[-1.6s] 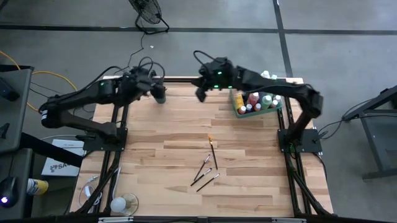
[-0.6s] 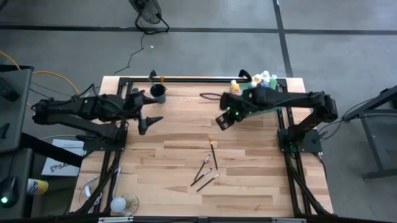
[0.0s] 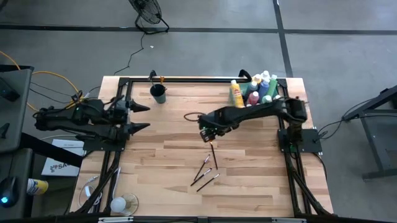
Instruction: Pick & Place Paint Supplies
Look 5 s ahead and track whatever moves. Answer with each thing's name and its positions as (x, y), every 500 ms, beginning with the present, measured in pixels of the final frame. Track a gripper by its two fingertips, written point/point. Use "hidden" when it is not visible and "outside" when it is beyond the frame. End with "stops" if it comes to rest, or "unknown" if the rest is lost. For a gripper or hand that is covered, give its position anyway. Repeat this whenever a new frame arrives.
orange-bristled black paintbrush: (213, 152) (213, 152) (213, 152) (215, 152) (217, 152) (204, 141) (184, 118) (176, 110) stops
robot's left gripper: (151, 108)/(151, 123) (149, 109)/(149, 124) (149, 110)/(149, 124) (149, 110)/(149, 124) (149, 110)/(149, 124) (149, 109)/(149, 123) (151, 107)/(152, 121) (169, 105)/(172, 118) (177, 102)/(179, 114) (177, 104)/(179, 111) (178, 107)/(178, 108)
robot's right gripper: (212, 135)/(220, 132) (206, 137)/(213, 134) (207, 141)/(213, 137) (210, 143)/(213, 142) (211, 143)/(211, 143) (199, 131)/(199, 131) (176, 99)/(176, 99) stops

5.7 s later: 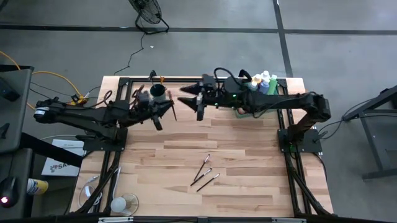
orange-bristled black paintbrush: (172, 106) (156, 94) (153, 88) (156, 85) (158, 87) stops
robot's left gripper: (174, 102)/(174, 102) (149, 83)/(150, 83) (150, 77)/(151, 77) (153, 75)/(155, 75) (151, 74)/(159, 75) (150, 69)/(159, 73) (149, 75)/(155, 80) (150, 76)/(156, 81) (150, 77)/(156, 83) (156, 85)/(161, 92) (158, 91)/(162, 99)
robot's right gripper: (178, 98)/(180, 90) (196, 86)/(201, 77) (196, 88)/(201, 78) (196, 90)/(201, 79) (196, 90)/(201, 79) (201, 95)/(206, 87) (212, 117)/(219, 113) (219, 137)/(228, 136) (219, 150)/(229, 150) (218, 159)/(227, 162) (212, 164)/(220, 171)

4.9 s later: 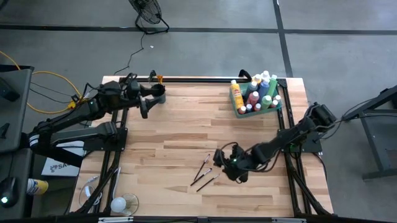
black paintbrush with silver ferrule: (201, 177) (201, 177) (201, 177) (201, 177) (201, 177) (202, 178) (203, 181) (202, 173) (203, 132) (195, 98) (191, 90)
robot's left gripper: (158, 89)/(161, 97) (160, 94)/(162, 103) (160, 96)/(162, 105) (160, 98)/(161, 107) (160, 98)/(161, 107) (160, 98)/(161, 107) (160, 98)/(161, 107) (160, 98)/(161, 107) (162, 95)/(163, 104) (174, 88)/(175, 96) (183, 79)/(186, 86)
robot's right gripper: (214, 164)/(222, 170) (205, 164)/(213, 170) (203, 163)/(211, 168) (205, 165)/(214, 170) (206, 167)/(214, 172) (210, 168)/(213, 170) (211, 169)/(211, 169) (210, 160)/(210, 160) (208, 119)/(208, 119) (192, 82)/(192, 82) (189, 75)/(189, 75)

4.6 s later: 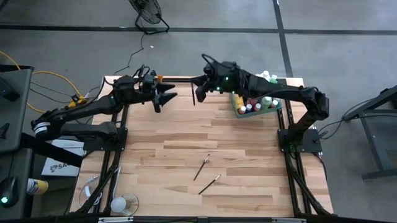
black paintbrush with silver ferrule: (193, 92) (191, 89) (190, 88) (189, 88) (180, 87) (167, 85) (159, 85) (159, 88) stops
robot's left gripper: (175, 85)/(177, 93) (186, 77)/(188, 84) (194, 81)/(195, 86) (194, 83)/(194, 83) (182, 75)/(183, 75) (160, 71)/(161, 71) (153, 74)/(155, 74) (155, 73)/(158, 73) (159, 75)/(161, 77) (157, 81)/(159, 84) (159, 87)/(160, 89)
robot's right gripper: (192, 80)/(192, 80) (189, 76)/(189, 75) (188, 76)/(188, 76) (189, 75)/(189, 75) (191, 76)/(197, 69) (196, 73)/(203, 64) (196, 74)/(203, 65) (198, 76)/(206, 68) (215, 106)/(225, 103) (212, 131)/(225, 134) (214, 155)/(224, 161)

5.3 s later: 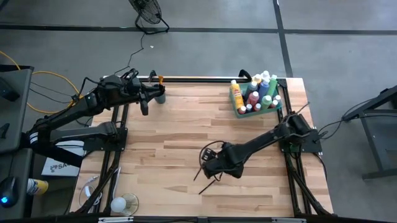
thin black paintbrush: (210, 185) (210, 185) (210, 185) (210, 185) (210, 185) (213, 186) (209, 170) (207, 129) (197, 98) (191, 91) (189, 89)
robot's left gripper: (159, 88)/(160, 90) (159, 90)/(160, 92) (159, 90)/(160, 92) (159, 90)/(160, 93) (159, 90)/(160, 93) (159, 90)/(160, 93) (158, 91)/(159, 93) (164, 94)/(164, 96) (182, 94)/(181, 102) (189, 82)/(190, 91) (190, 80)/(190, 87)
robot's right gripper: (213, 160)/(224, 166) (213, 172)/(223, 177) (213, 171)/(224, 177) (216, 173)/(222, 177) (218, 175)/(220, 176) (217, 173)/(217, 173) (214, 163)/(214, 163) (210, 119)/(210, 119) (195, 82)/(195, 82) (189, 79)/(189, 79) (185, 79)/(185, 79)

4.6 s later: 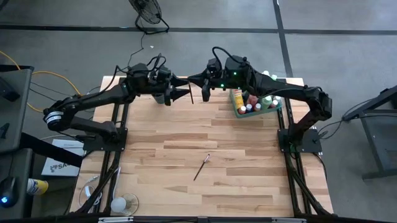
thin black paintbrush: (190, 90) (188, 88) (188, 87) (184, 85) (168, 80) (163, 82) (159, 86) (158, 88) stops
robot's left gripper: (190, 81)/(190, 90) (190, 81)/(190, 87) (190, 83)/(190, 83) (187, 79)/(187, 79) (166, 69)/(166, 69) (156, 74)/(156, 74) (151, 76)/(157, 77) (154, 75)/(161, 80) (154, 80)/(159, 87) (156, 85)/(160, 93) (156, 87)/(160, 95)
robot's right gripper: (189, 79)/(189, 79) (186, 79)/(186, 79) (187, 77)/(187, 77) (190, 76)/(192, 73) (198, 75)/(202, 68) (198, 75)/(202, 68) (198, 75)/(202, 68) (206, 93)/(214, 92) (205, 122)/(215, 126) (205, 145)/(214, 149) (204, 153)/(212, 158)

